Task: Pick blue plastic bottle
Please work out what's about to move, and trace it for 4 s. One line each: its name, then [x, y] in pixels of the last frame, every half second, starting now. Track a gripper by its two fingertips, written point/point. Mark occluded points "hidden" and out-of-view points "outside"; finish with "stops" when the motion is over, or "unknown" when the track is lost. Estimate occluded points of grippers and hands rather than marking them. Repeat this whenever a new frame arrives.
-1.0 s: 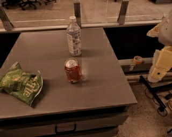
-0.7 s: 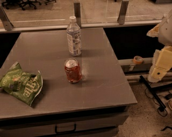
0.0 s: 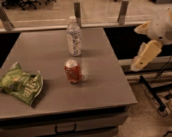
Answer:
clear plastic bottle with blue label: [74, 37] [74, 37] [74, 37] [74, 37] [74, 37] [74, 37] [74, 37] [72, 37] [67, 31]
robot gripper with yellow fingers: [134, 69]/[135, 30] [110, 59]/[115, 30] [97, 56]/[105, 31] [90, 54]/[100, 32] [82, 54]/[93, 32] [73, 53]/[85, 33] [67, 51]/[77, 33] [65, 46]/[71, 34] [60, 38]/[65, 29]

